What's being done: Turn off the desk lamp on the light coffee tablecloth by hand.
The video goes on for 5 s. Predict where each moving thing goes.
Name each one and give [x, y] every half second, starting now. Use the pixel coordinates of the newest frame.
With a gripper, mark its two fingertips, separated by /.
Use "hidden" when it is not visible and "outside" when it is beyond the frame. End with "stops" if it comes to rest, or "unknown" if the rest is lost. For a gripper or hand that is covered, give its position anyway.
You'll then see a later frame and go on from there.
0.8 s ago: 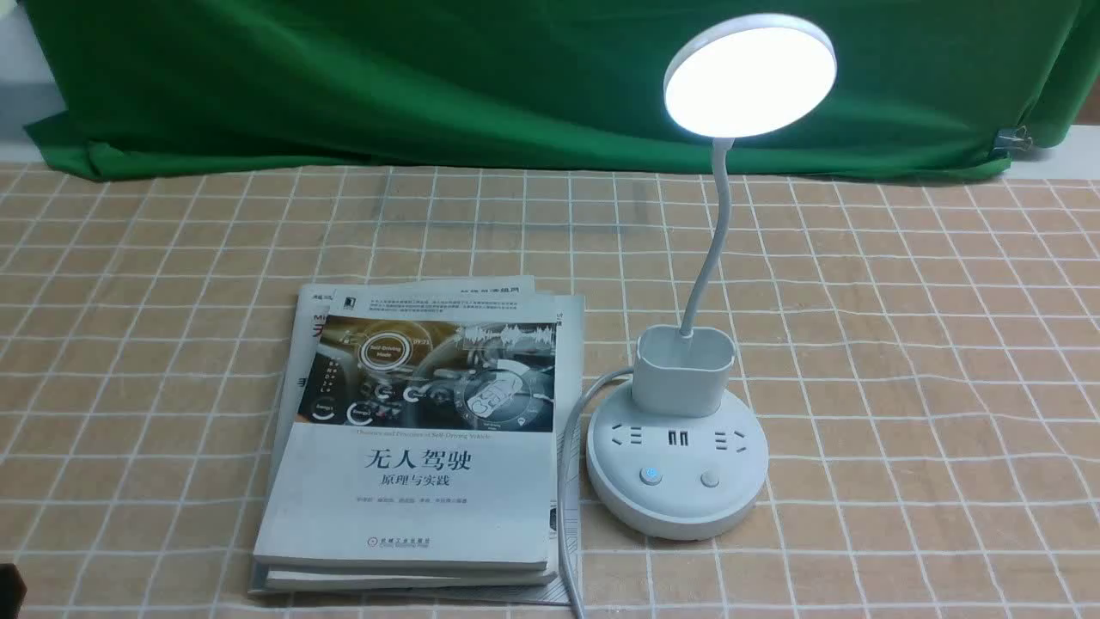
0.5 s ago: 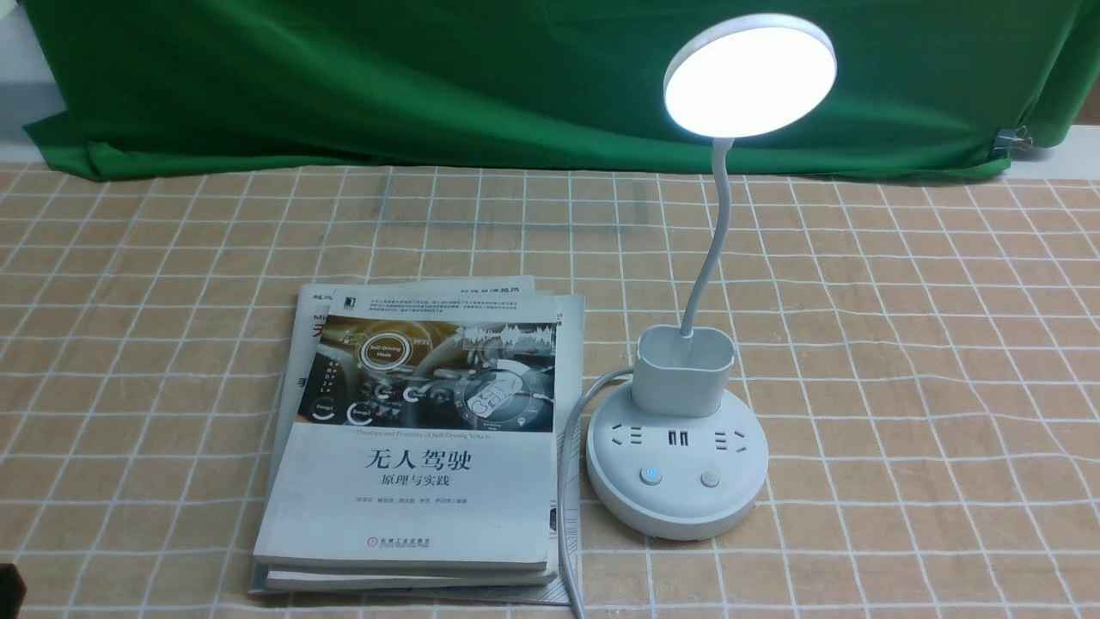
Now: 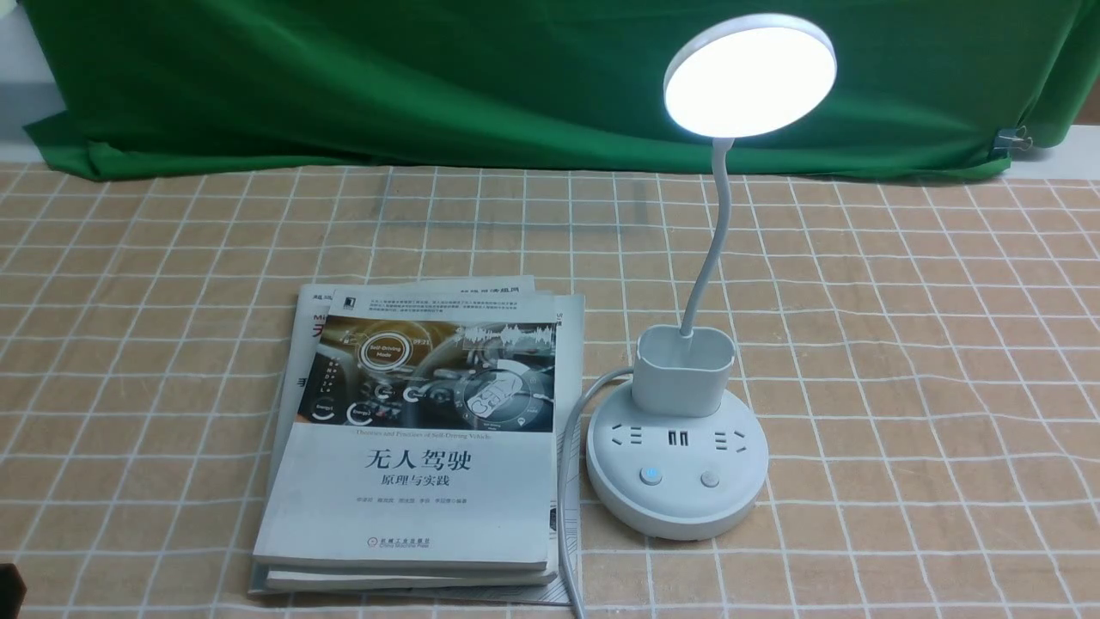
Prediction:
robot's right gripper: outside outside outside [902, 458]/[907, 457] [734, 483]/[738, 481] [719, 459]/[724, 457] [741, 449]/[745, 447] [732, 454]/[736, 453] [724, 451]/[728, 450] [725, 464]/[729, 462] [726, 443]/[730, 441]

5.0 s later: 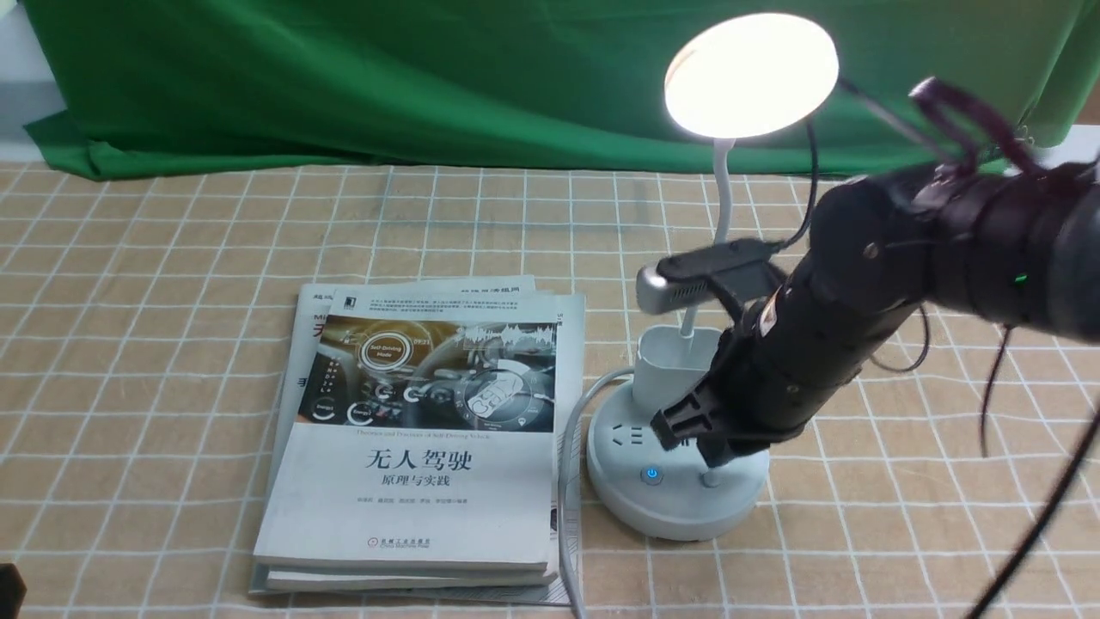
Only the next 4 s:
robot's right gripper: [726, 443]/[730, 441] [722, 459]/[726, 457] [767, 412]/[771, 410] [941, 555]/[947, 552] [1084, 514]/[1090, 511] outside outside stops

